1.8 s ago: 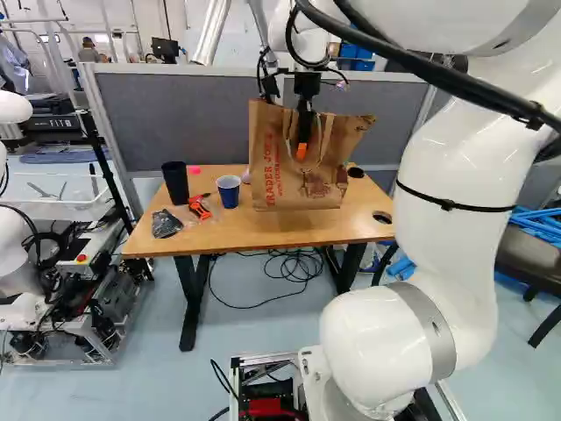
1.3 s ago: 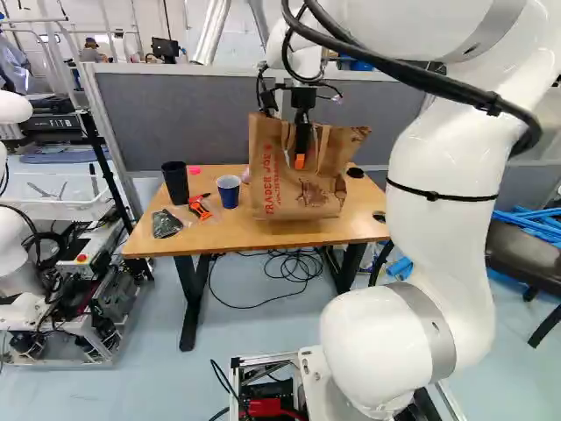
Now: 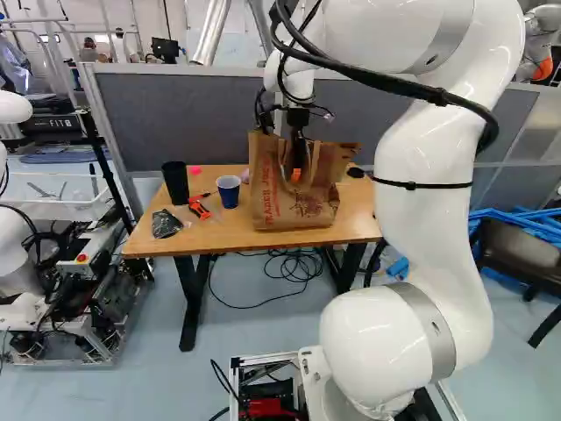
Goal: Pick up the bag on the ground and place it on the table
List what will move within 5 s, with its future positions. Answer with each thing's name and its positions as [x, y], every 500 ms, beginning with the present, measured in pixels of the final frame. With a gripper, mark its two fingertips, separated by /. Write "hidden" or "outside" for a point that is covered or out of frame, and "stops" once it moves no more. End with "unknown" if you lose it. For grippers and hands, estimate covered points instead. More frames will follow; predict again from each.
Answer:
brown Trader Joe's paper bag: [297, 182] [297, 184] [296, 186] [296, 186] [296, 186] [296, 186] [296, 186] [295, 184] [294, 180] [292, 175] [290, 169]
robot's right gripper: [293, 180]/[292, 178] [296, 180]/[291, 167] [297, 171]/[291, 156] [298, 162]/[292, 145] [299, 151]/[293, 134] [300, 142]/[294, 122] stops

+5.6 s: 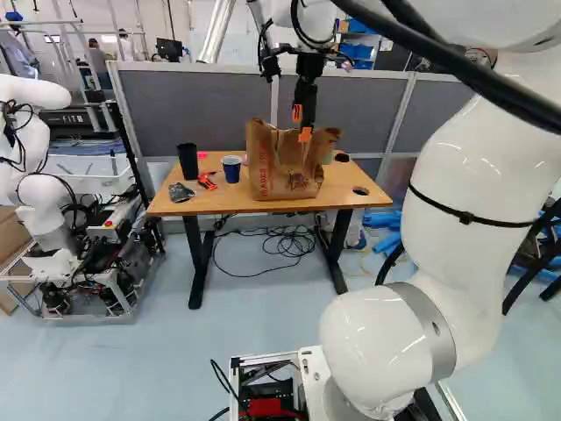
robot's right gripper: [300, 141]/[294, 122] [300, 141]/[294, 122] [300, 141]/[294, 122] [300, 142]/[295, 122] [298, 146]/[295, 125] [294, 152]/[297, 129] [290, 160]/[300, 136] [287, 169]/[305, 144] [285, 176]/[310, 155] [285, 181]/[316, 165] [286, 184]/[321, 174]

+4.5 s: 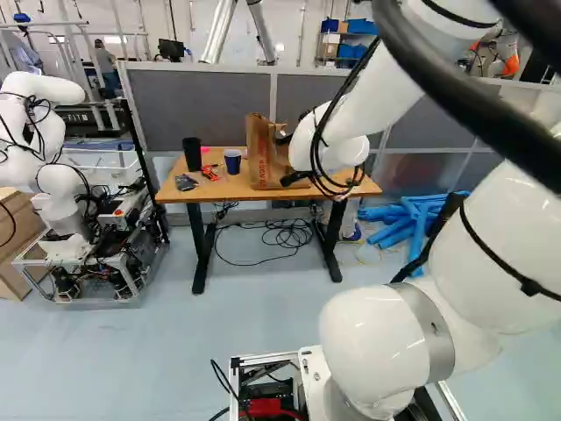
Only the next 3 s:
robot's right gripper: [285, 181]/[316, 165] [286, 184]/[321, 174] [288, 187]/[325, 181] [289, 188]/[327, 186] stops

